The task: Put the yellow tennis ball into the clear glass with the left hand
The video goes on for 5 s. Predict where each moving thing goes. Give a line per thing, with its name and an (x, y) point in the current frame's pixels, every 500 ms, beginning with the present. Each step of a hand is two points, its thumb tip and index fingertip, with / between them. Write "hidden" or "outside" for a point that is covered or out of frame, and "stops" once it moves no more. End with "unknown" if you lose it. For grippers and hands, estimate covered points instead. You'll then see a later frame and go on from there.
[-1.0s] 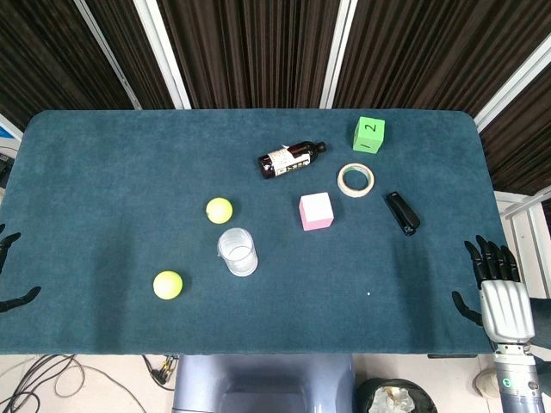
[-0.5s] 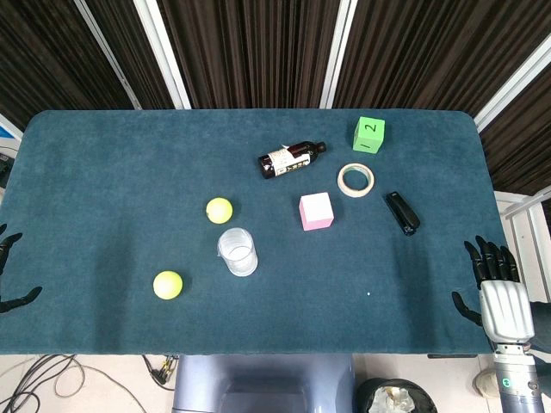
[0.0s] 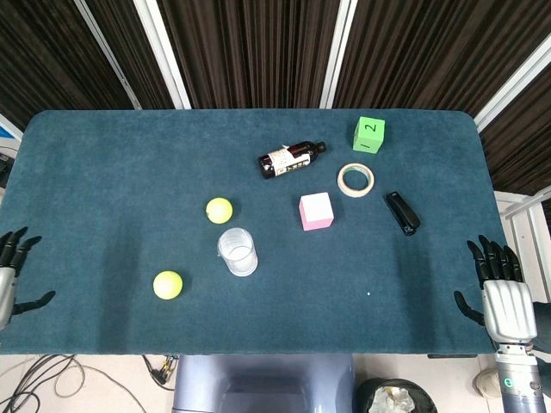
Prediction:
yellow tennis ball: (168, 285) (168, 285) (168, 285) (168, 286) (167, 277) (190, 238) (229, 226) (236, 241) (239, 255) stops
left robot hand: (54, 293)/(40, 237) (114, 296)/(124, 243) (158, 303)/(179, 256) (164, 306)/(184, 269) (167, 294)/(182, 263) (193, 255)/(205, 224) (229, 243)/(245, 211) (234, 255)/(252, 224) (229, 253)/(250, 216) (214, 229)/(230, 187) (204, 225)/(218, 182)
right robot hand: (455, 292)/(468, 241) (455, 292)/(467, 241) (461, 290)/(477, 239) (464, 289)/(481, 238) (464, 288)/(482, 237) (462, 289)/(479, 238) (460, 289)/(477, 239) (464, 288)/(482, 238) stops

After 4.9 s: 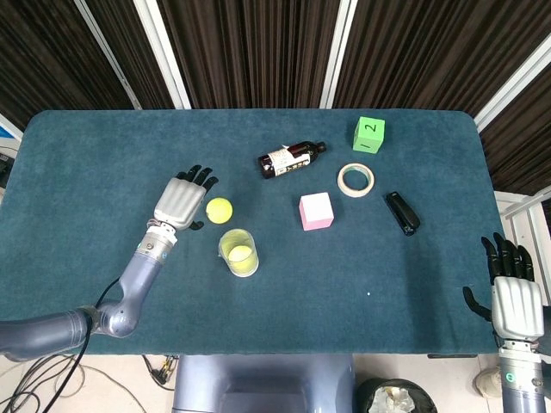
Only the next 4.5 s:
yellow tennis ball: (219, 210) (219, 210) (218, 212) (214, 212) (210, 207) (216, 192) (228, 219) (236, 240) (237, 249) (238, 250)
left robot hand: (203, 224)/(217, 180) (206, 232)/(221, 191) (214, 229)/(229, 198) (209, 227)/(223, 197) (205, 223)/(220, 192) (209, 206)/(223, 176) (219, 233)/(237, 203) (225, 255)/(246, 222) (223, 258)/(244, 219) (219, 252)/(241, 208)

